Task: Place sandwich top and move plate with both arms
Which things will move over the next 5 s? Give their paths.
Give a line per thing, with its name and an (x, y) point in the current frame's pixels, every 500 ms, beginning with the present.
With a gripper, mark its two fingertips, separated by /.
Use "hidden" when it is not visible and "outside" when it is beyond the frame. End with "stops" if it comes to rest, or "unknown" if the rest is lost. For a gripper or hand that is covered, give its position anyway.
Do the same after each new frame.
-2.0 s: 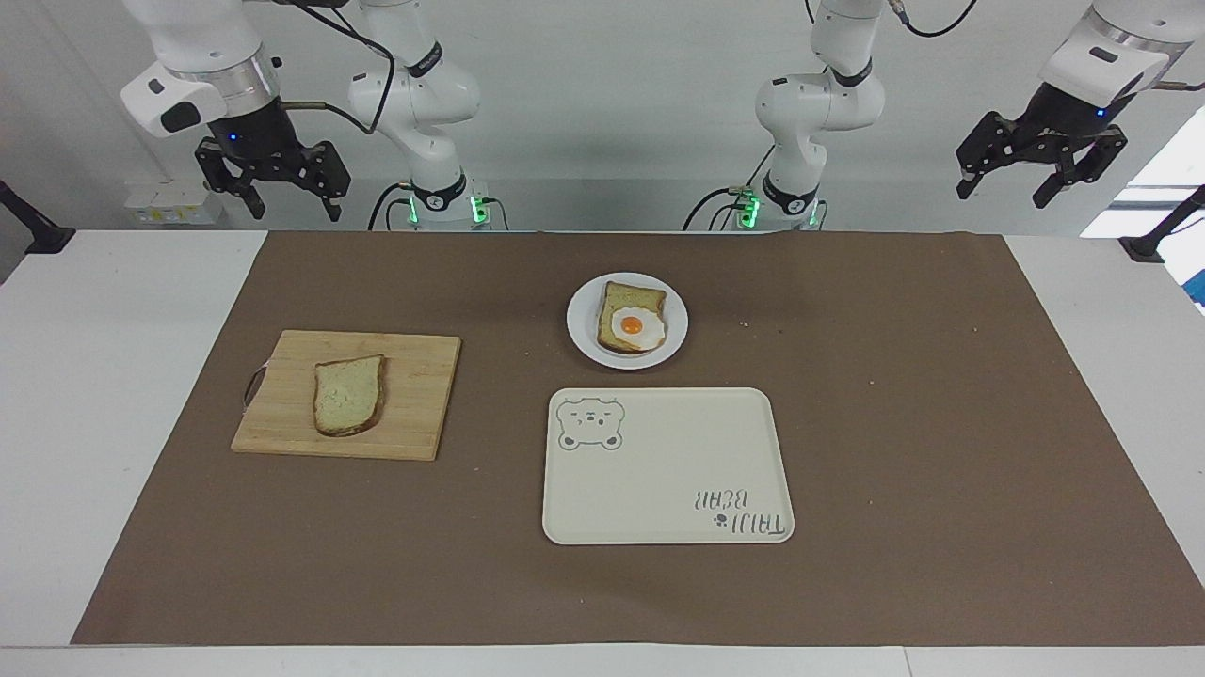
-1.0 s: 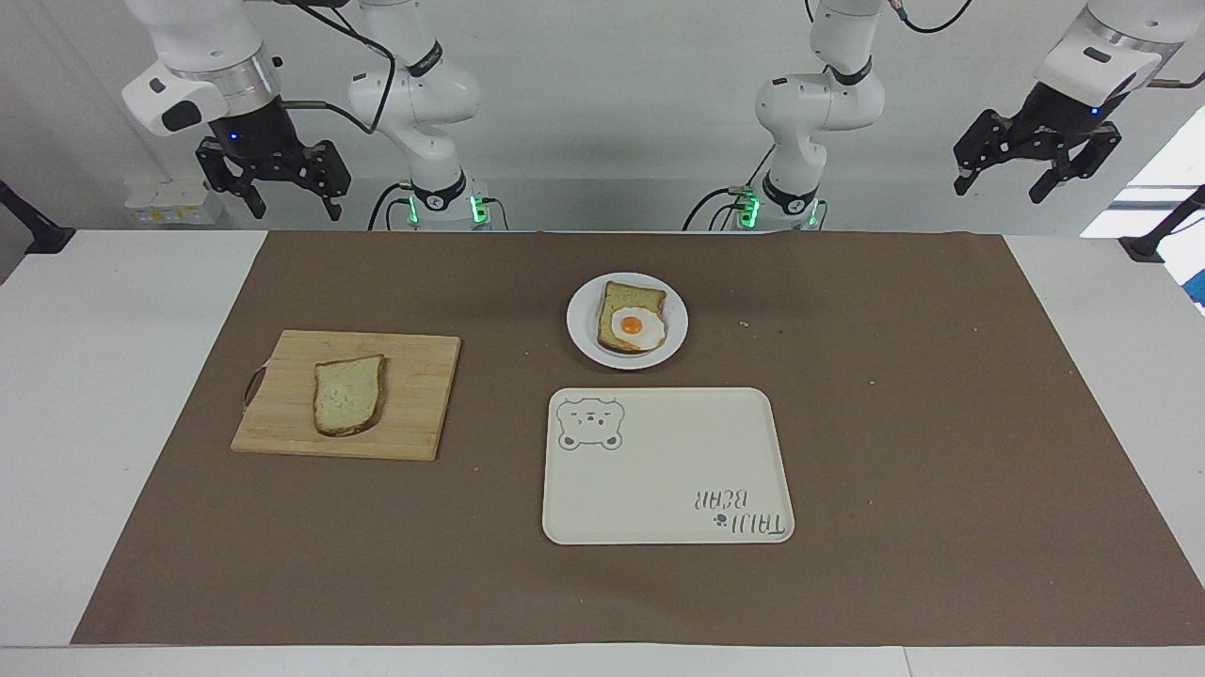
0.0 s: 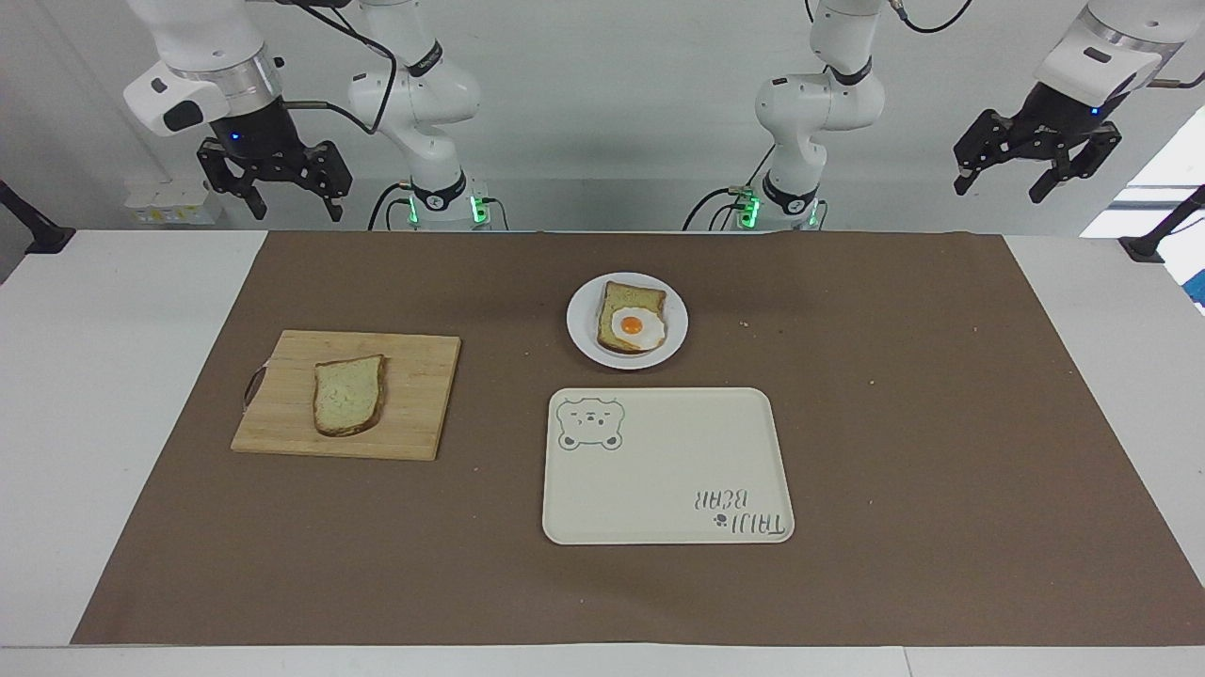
robot's right gripper: (264, 214)/(335, 216) (266, 216)/(337, 218) (269, 215)/(339, 217) (269, 216)/(339, 218) (272, 239)/(342, 238) (265, 250)/(333, 250) (285, 322)/(349, 317) (290, 378)/(351, 371) (280, 390)/(337, 380) (299, 394)/(351, 383) (314, 394)/(345, 387)

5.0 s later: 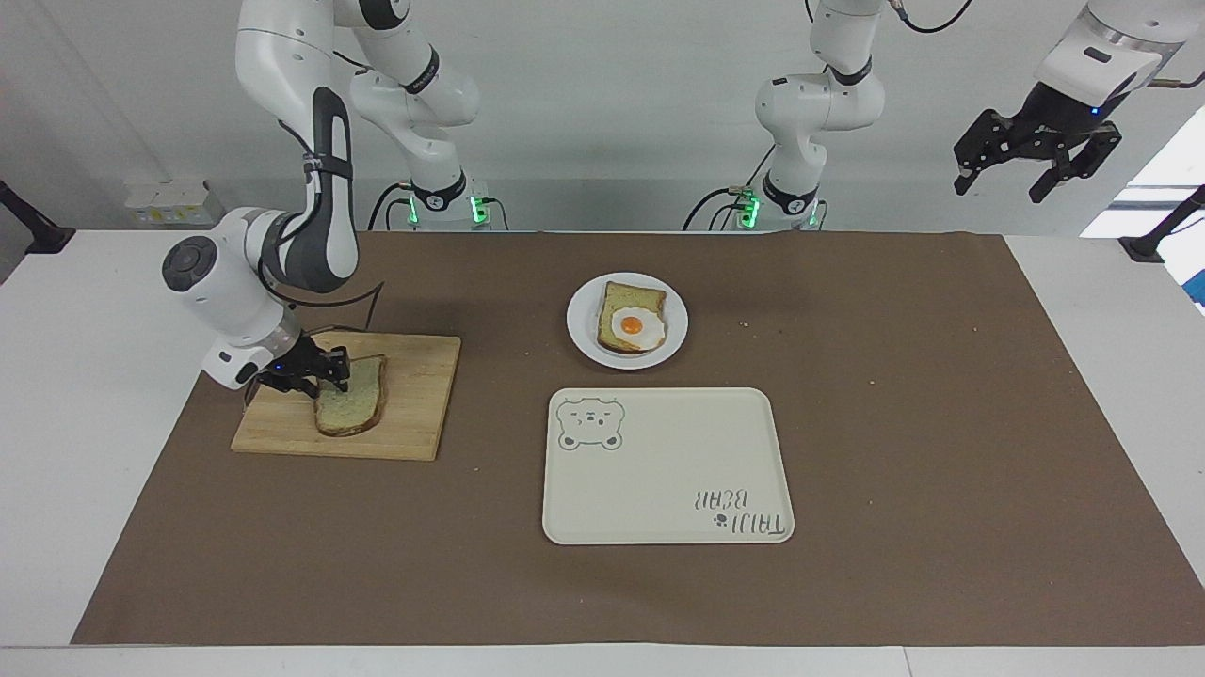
plain bread slice: (348, 395) (352, 395) (358, 395) (398, 395) (472, 385) (561, 365) (623, 347) (655, 335) (660, 327) (652, 328) (639, 335)
robot's right gripper: (315, 394)/(344, 387) (324, 391)/(324, 391) (325, 393)/(325, 392) (358, 380)/(358, 380) (454, 367)/(454, 367) (537, 350)/(537, 350) (605, 320)/(606, 319) (638, 312)/(639, 312) (639, 306)/(640, 306) (627, 313)/(627, 313) (612, 325)/(613, 325)

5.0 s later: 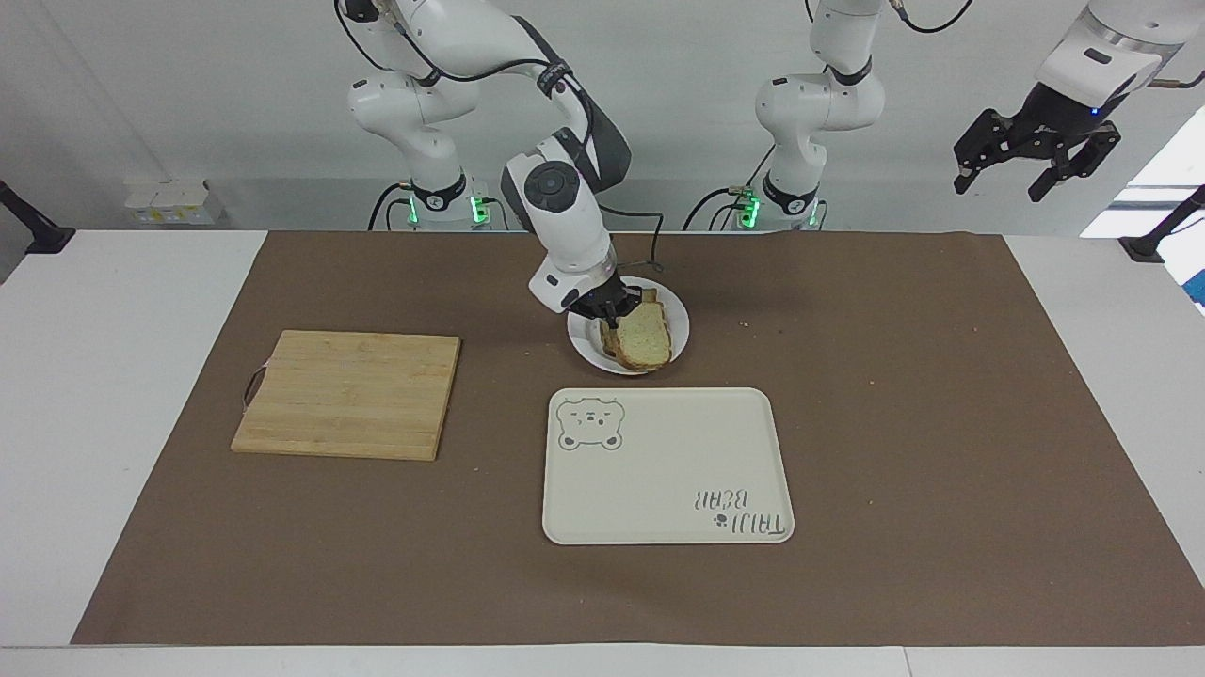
robot's left gripper: (963, 188)/(1032, 194) (956, 186)/(1024, 193) (950, 182)/(1018, 189) (926, 180)/(989, 194) (855, 222)/(901, 245) (791, 262)/(822, 285) (731, 288)/(755, 312) (685, 297)/(705, 317) (681, 309)/(697, 324) (676, 314)/(690, 326) (664, 314)/(676, 324)
robot's right gripper: (613, 324)/(614, 324) (593, 326)/(628, 323) (545, 348)/(596, 346) (494, 361)/(550, 361) (469, 322)/(529, 324) (420, 276)/(483, 282) (376, 253)/(440, 264) (295, 211)/(362, 222) (252, 200)/(321, 208) (262, 213)/(330, 220) (265, 214)/(333, 220)

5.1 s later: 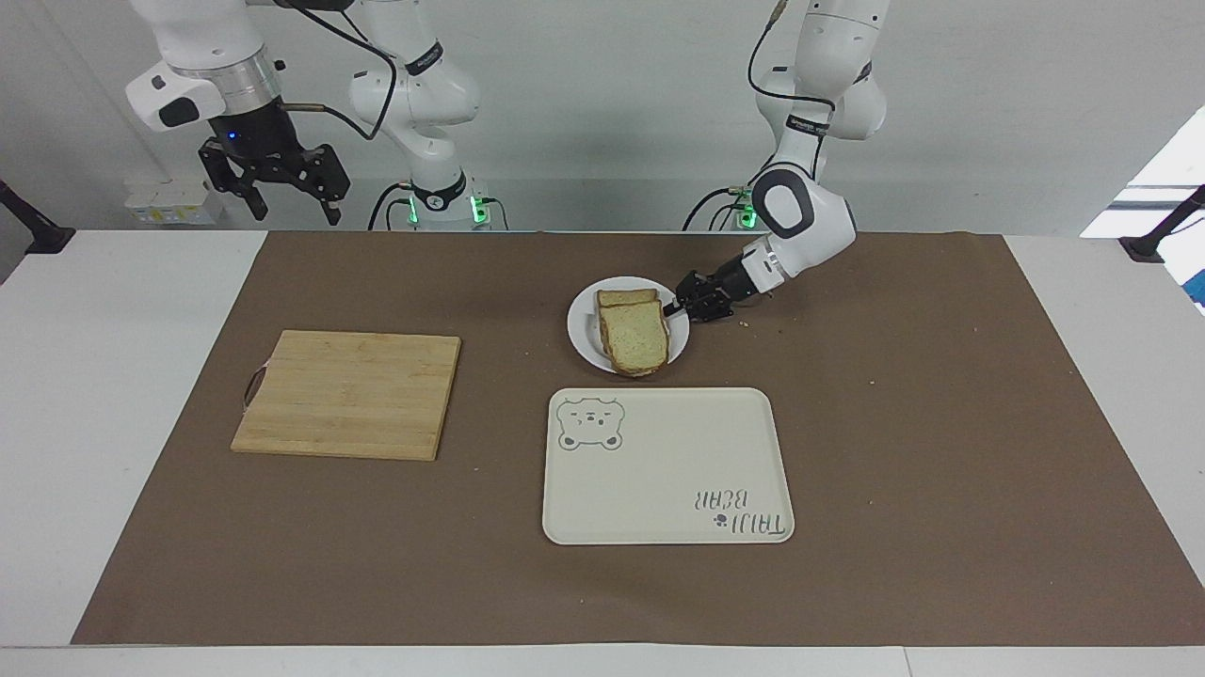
plain bread slice: (635, 337) (632, 336) (642, 350) (668, 376) (695, 425) (695, 454) (683, 459) (678, 465) stops
white round plate: (629, 325) (626, 327) (636, 339) (658, 365) (684, 412) (686, 439) (676, 444) stops
bread slice with fried egg: (631, 323) (628, 324) (638, 335) (658, 361) (682, 407) (686, 434) (675, 440) stops
robot's left gripper: (664, 315)/(675, 323) (668, 319)/(669, 320) (680, 330)/(682, 331) (706, 352)/(708, 353) (733, 398)/(734, 399) (736, 424)/(737, 425) (724, 426)/(725, 427) (717, 426)/(723, 429) (717, 425)/(732, 432) (747, 414)/(770, 428) (823, 390)/(868, 412)

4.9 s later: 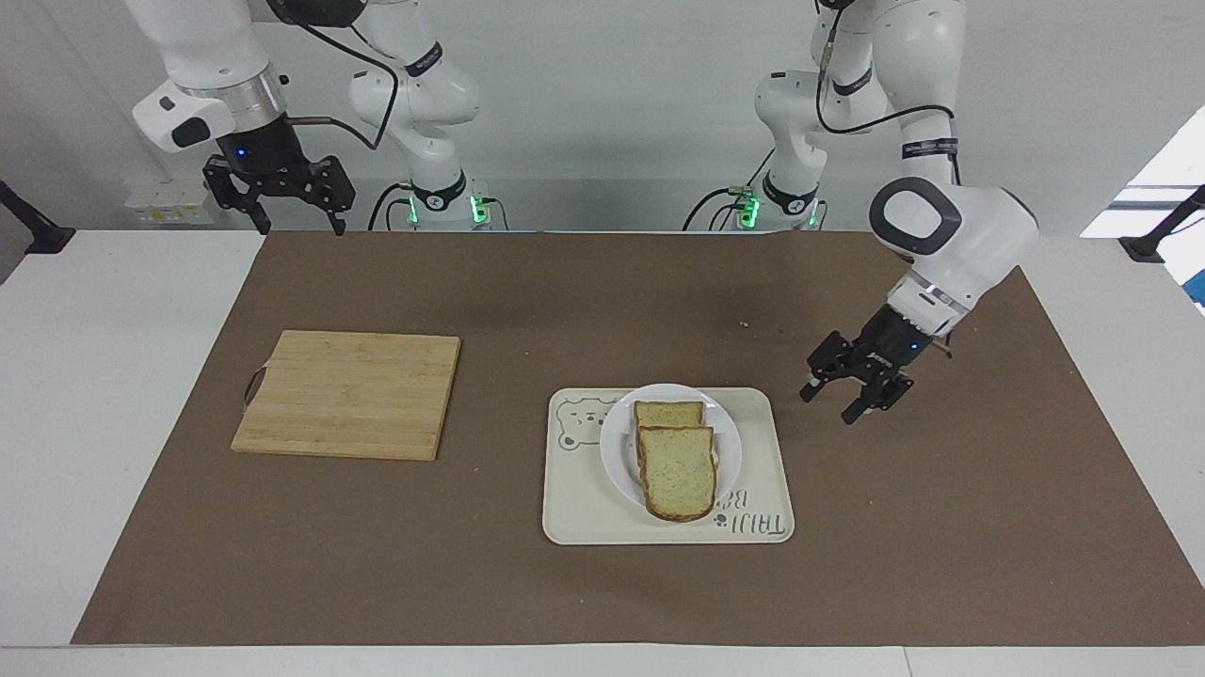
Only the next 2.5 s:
robot's left gripper: (804, 400)/(843, 420) (917, 326)/(983, 350) (987, 230)/(1063, 247) (994, 181)/(1067, 189) stops

